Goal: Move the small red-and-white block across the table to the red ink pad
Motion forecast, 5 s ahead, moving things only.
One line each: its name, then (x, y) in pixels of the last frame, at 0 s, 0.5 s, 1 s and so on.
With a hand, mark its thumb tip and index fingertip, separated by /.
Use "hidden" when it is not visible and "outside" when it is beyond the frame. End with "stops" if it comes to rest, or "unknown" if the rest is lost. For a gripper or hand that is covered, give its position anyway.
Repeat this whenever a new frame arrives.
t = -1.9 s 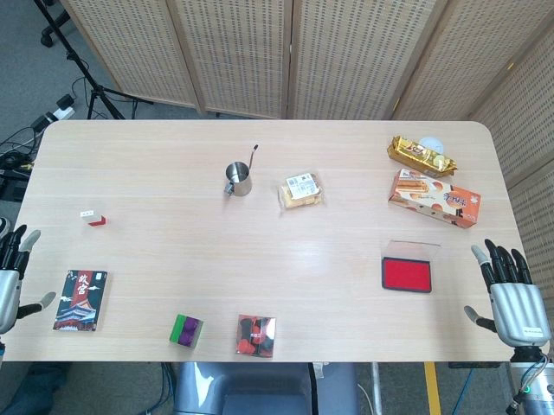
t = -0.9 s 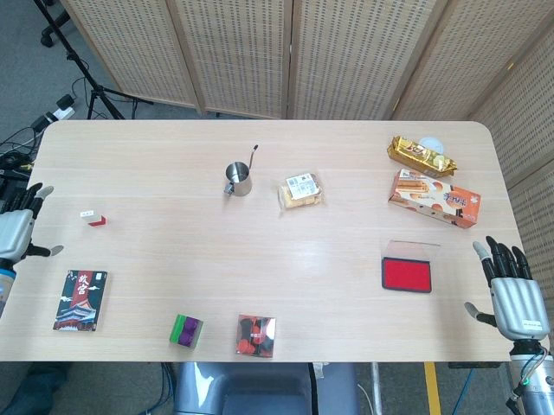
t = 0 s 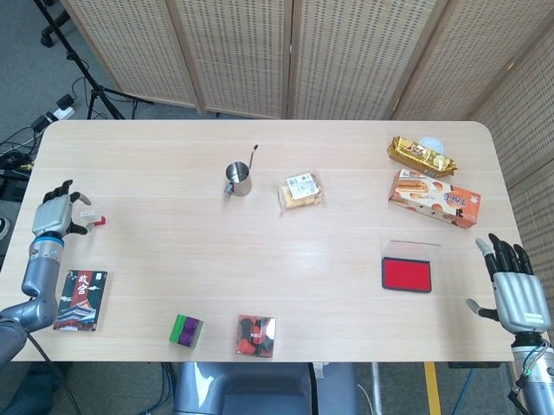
small red-and-white block: (93, 218) (93, 218) (94, 214) (171, 222) (237, 233) (270, 241) (273, 246) stops
left robot hand: (93, 225)/(90, 203) (92, 219)/(90, 212) (89, 214)/(91, 207) (164, 220)/(168, 213) (231, 230)/(236, 224) (266, 239)/(270, 233) (270, 249)/(275, 238) (271, 257)/(280, 223) (243, 236)/(254, 179) (103, 234)/(87, 171) (70, 249)/(41, 182)
right robot hand: (467, 300)/(477, 239) (468, 300)/(477, 239) (468, 299)/(479, 239) (470, 299)/(482, 238) (475, 297)/(489, 235) (477, 295)/(492, 233) (477, 294)/(492, 232) (477, 294)/(493, 232) (478, 294)/(493, 232) (466, 283)/(479, 223) (390, 247)/(384, 187)

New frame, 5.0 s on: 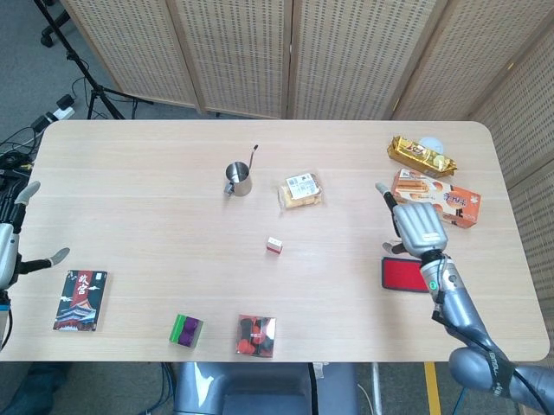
small red-and-white block: (274, 246) (274, 246) (274, 245) (274, 245) (273, 245) (273, 245) (268, 244) (352, 240) (401, 260) (409, 271) (405, 272)
left robot hand: (68, 250)/(39, 183) (68, 246)/(42, 178) (63, 241)/(34, 174) (63, 241)/(35, 174) (61, 241)/(32, 173) (59, 240)/(29, 172) (61, 240)/(31, 172) (75, 248)/(53, 180) (81, 251)/(61, 184) (82, 253)/(63, 186) (84, 253)/(65, 187)
right robot hand: (384, 245)/(377, 185) (301, 251)/(296, 215) (279, 248)/(279, 227) (276, 249)/(277, 232) (274, 248)/(275, 236) (272, 248)/(273, 238) (268, 247)/(267, 238) (353, 244)/(353, 235) (404, 263)/(402, 254) (412, 274)/(411, 265) (408, 277)/(407, 267)

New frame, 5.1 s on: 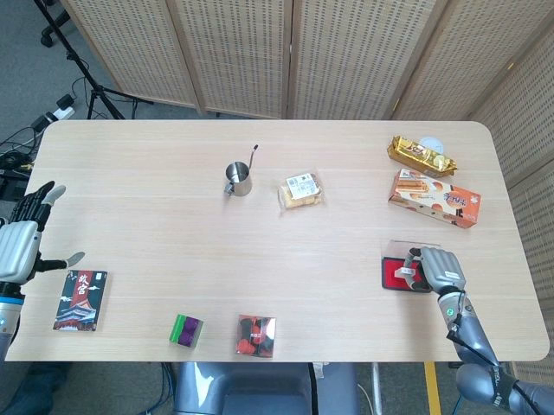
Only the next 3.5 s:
small red-and-white block: (404, 272) (403, 273) (385, 264) (357, 256) (343, 260) (344, 264) stops
left robot hand: (84, 253)/(65, 187) (81, 253)/(61, 186) (78, 253)/(56, 185) stops
right robot hand: (407, 277)/(406, 267) (405, 277)/(404, 268) (388, 269)/(388, 259) (361, 260)/(359, 251) (346, 263)/(345, 255) (347, 267)/(345, 258) (345, 270)/(344, 258) (347, 265)/(342, 256)

